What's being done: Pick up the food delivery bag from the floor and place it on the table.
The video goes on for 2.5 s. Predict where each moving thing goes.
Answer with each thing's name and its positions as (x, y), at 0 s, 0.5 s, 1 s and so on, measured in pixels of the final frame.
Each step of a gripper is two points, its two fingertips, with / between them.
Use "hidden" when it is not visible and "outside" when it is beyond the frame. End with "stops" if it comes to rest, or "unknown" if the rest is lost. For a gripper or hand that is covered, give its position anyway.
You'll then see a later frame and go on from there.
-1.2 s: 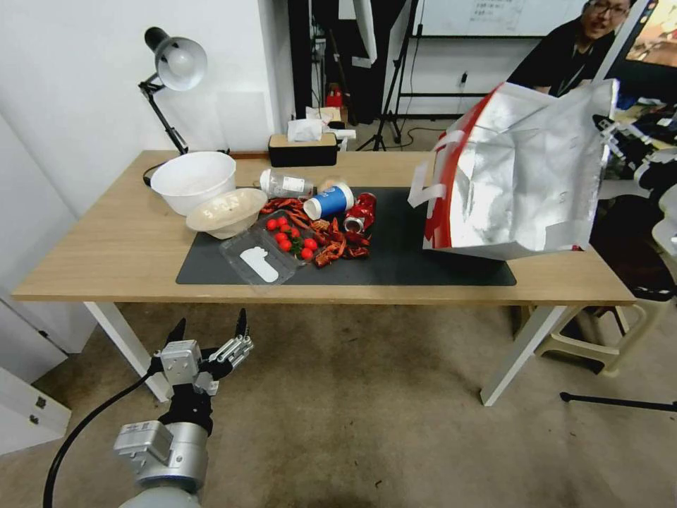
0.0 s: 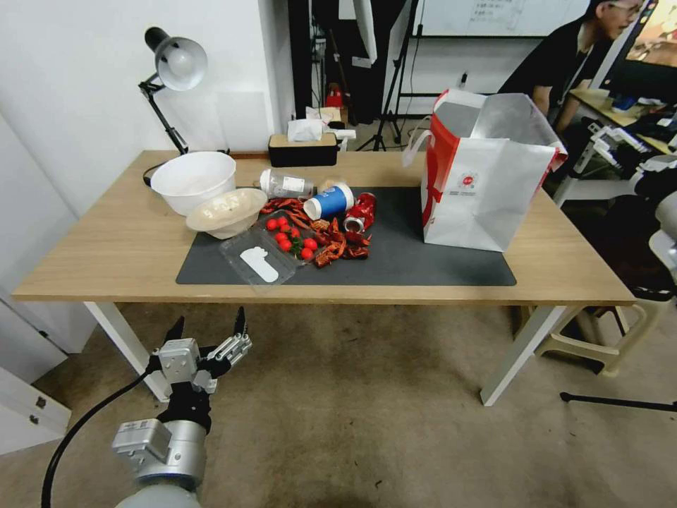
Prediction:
robot's right gripper: (622, 146)/(587, 118) (593, 174)/(545, 170) (573, 269)/(518, 274) (535, 310)/(486, 314) (541, 308)/(493, 309) (543, 304)/(494, 305)

